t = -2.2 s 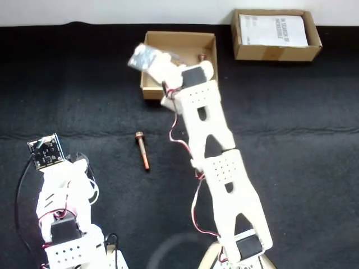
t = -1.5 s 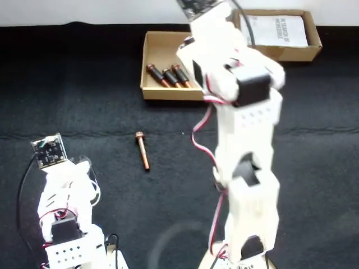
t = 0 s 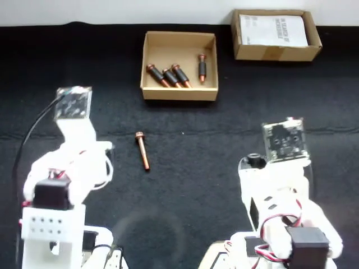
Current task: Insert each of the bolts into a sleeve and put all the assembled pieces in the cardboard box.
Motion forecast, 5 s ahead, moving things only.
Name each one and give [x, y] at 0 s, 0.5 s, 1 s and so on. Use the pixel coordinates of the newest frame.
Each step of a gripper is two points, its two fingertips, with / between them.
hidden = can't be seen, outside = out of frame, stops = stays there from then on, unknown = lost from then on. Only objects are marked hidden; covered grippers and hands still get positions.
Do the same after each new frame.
copper bolt: [142, 150] [142, 150] [142, 150] [142, 150] [142, 150] [142, 150] [142, 150] [137, 144] [155, 121] [172, 126] hidden
black sleeve: [255, 160] [259, 153] [260, 151] [261, 151] [262, 151] [263, 151] [263, 151] [256, 156] [238, 149] [223, 139] [216, 138]
left gripper: [104, 146]/[111, 145] [117, 150]/[131, 150] [128, 141]/[142, 141] [131, 141]/[145, 141] [133, 142]/[147, 140] [136, 142]/[150, 140] [138, 141]/[145, 140] [134, 134]/[141, 133] [152, 111]/[160, 112] [182, 107]/[190, 108] [208, 94]/[217, 95]
right gripper: [246, 161]/[263, 160] [252, 152]/[265, 151] [254, 150]/[266, 150] [255, 150]/[268, 150] [256, 149]/[269, 150] [257, 149]/[270, 150] [257, 149]/[270, 150] [251, 154]/[263, 154] [232, 147]/[244, 146] [216, 136]/[228, 136] [209, 135]/[222, 134]

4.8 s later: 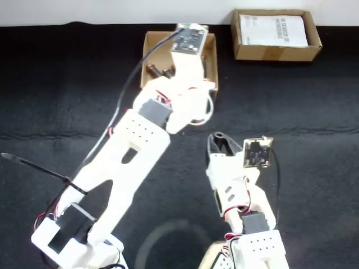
copper bolt: hidden [219, 100] [213, 105] [215, 97] [209, 102] [209, 101] [215, 103] [215, 109] [215, 127] [217, 137] [220, 122]
black sleeve: [219, 140] [212, 134] [212, 134] [212, 134] [212, 134] [212, 134] [212, 134] [212, 135] [214, 136] [217, 138] [220, 123]
left gripper: [201, 95]/[209, 96] [219, 92]/[228, 94] [210, 98]/[219, 99] [213, 90]/[223, 91] [207, 94]/[216, 96] [207, 94]/[216, 95] [213, 96]/[223, 97] [213, 102]/[222, 104] [198, 118]/[217, 124] [172, 129]/[201, 138] [134, 135]/[152, 140]
right gripper: [211, 137]/[224, 137] [205, 132]/[218, 131] [205, 132]/[218, 131] [205, 132]/[218, 131] [205, 132]/[218, 131] [205, 132]/[218, 131] [205, 132]/[218, 131] [205, 132]/[218, 132] [207, 133]/[221, 132] [209, 134]/[223, 133] [212, 118]/[227, 118]

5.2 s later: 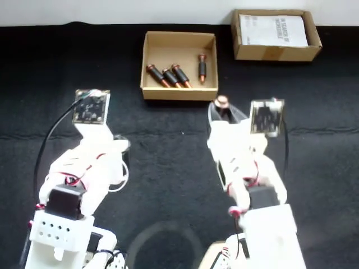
copper bolt: [221, 112] [212, 77] hidden hidden hidden hidden [192, 76] stops
black sleeve: [221, 112] hidden hidden hidden hidden hidden [191, 75] stops
left gripper: [117, 137]/[125, 140] [94, 141]/[100, 140] [95, 146]/[101, 143] [96, 151]/[102, 149] [96, 151]/[103, 149] [97, 151]/[103, 149] [98, 151]/[104, 149] [99, 155]/[105, 153] [100, 159]/[107, 157] [102, 163]/[109, 161] [100, 179]/[107, 178]
right gripper: [213, 106]/[228, 107] [205, 76]/[219, 76] [197, 61]/[209, 61] [192, 71]/[201, 71] [200, 64]/[211, 63] [208, 56]/[220, 55] [216, 48]/[230, 48] [219, 90]/[231, 90] [223, 132]/[233, 132] [226, 174]/[234, 174] [231, 192]/[239, 191]

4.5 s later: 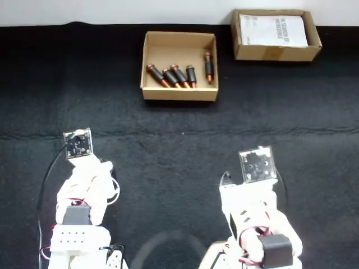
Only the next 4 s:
left gripper: [102, 163]/[109, 161] [100, 179]/[107, 178] [99, 197]/[106, 197] [99, 204]/[107, 205] stops
right gripper: [226, 174]/[234, 174] [231, 192]/[239, 191] [239, 201]/[246, 201] [242, 202]/[249, 201] stops

